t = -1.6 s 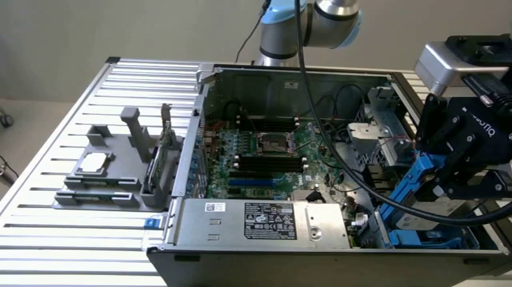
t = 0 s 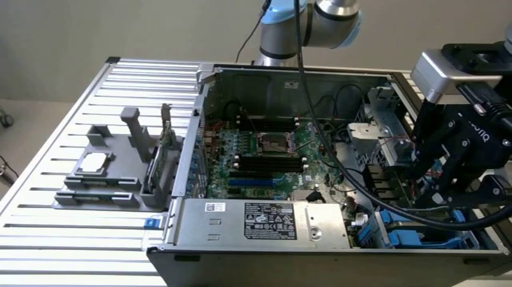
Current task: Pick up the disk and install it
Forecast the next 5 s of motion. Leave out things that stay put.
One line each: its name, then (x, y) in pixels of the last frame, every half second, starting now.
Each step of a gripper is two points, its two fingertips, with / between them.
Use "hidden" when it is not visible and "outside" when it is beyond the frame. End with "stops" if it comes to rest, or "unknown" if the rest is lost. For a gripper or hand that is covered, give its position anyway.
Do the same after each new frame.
gripper: (412, 178)/(425, 203) (415, 180)/(426, 200) (426, 187)/(429, 193) (439, 190)/(439, 190) (448, 190)/(448, 190) stops

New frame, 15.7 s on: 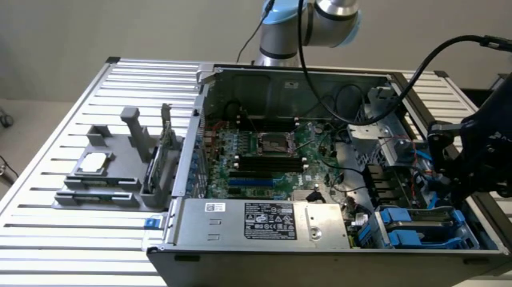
gripper: (455, 197)/(442, 192) (454, 198)/(442, 193) (453, 200)/(441, 193) (453, 201)/(441, 194) (454, 201)/(442, 194) (457, 200)/(445, 193) (457, 200)/(446, 193) (456, 202)/(445, 195) (456, 205)/(445, 197) (458, 205)/(447, 197) (462, 204)/(451, 197)

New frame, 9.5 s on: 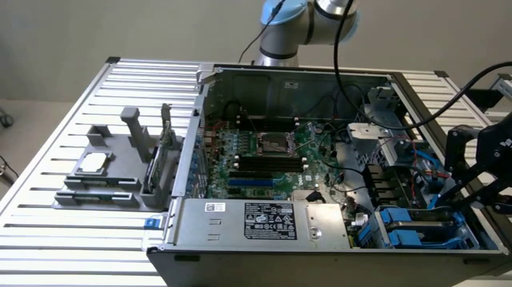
gripper: (456, 206)/(446, 198) (454, 206)/(445, 197) (453, 205)/(444, 197) (454, 205)/(444, 197) (452, 204)/(446, 199) (449, 201)/(449, 201) (451, 200)/(451, 199) (457, 193)/(457, 193) stops

